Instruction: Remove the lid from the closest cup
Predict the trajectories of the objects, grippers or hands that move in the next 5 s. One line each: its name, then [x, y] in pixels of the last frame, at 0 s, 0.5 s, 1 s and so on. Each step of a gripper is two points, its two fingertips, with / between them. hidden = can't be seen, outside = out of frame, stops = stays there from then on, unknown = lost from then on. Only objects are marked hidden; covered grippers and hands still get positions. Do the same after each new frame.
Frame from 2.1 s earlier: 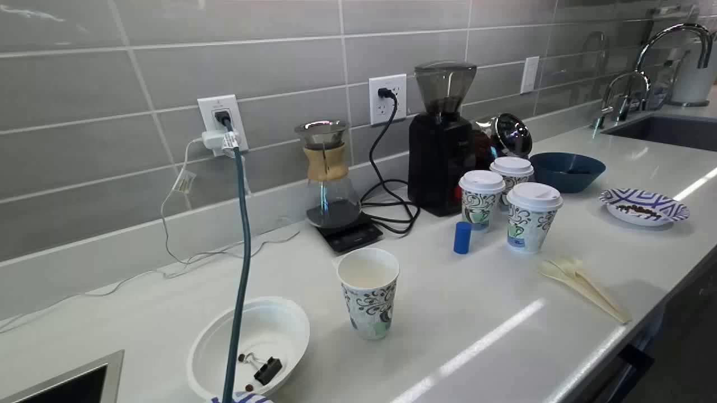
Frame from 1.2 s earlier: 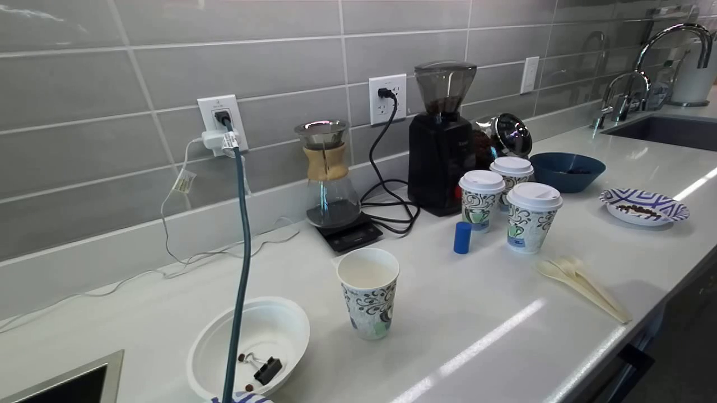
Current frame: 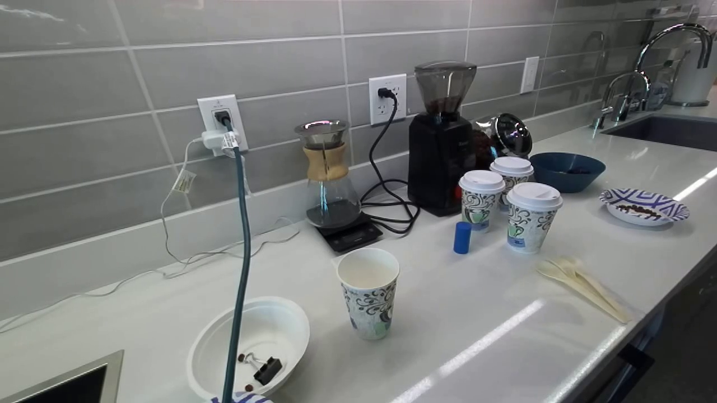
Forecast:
gripper: outside outside/[674, 182] [690, 167]/[618, 177] [601, 190]/[547, 203] [564, 182]/[520, 197] [553, 181]/[513, 195] [549, 180]/[514, 194] [547, 182]/[513, 197] [550, 186]/[517, 200] [545, 188]/[517, 199] [548, 184]/[524, 193]

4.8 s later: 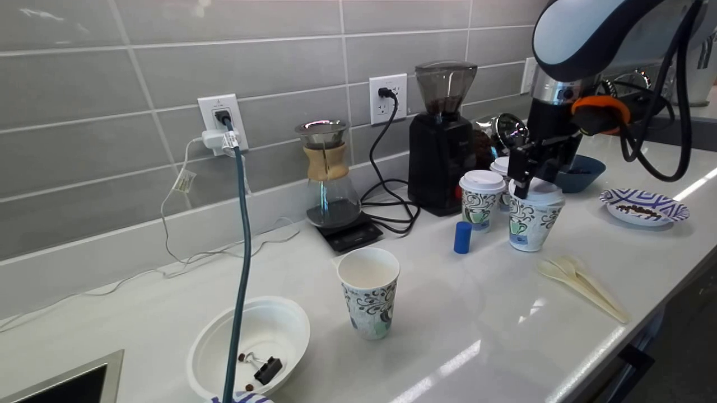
white plastic cup lid: [536, 191] [541, 183] [542, 181] [547, 179] [563, 177] [578, 175] [589, 181] [595, 196] [600, 210] [604, 235] [606, 252]
gripper: [545, 187]/[521, 197] [552, 177]/[526, 187] [554, 174]/[526, 184] [555, 173]/[527, 183] [555, 173]/[526, 183] [578, 169]/[547, 176] [614, 174]/[577, 179] [613, 188]/[574, 190] [617, 209]/[574, 209] [630, 232]/[579, 228] [639, 212]/[583, 208]

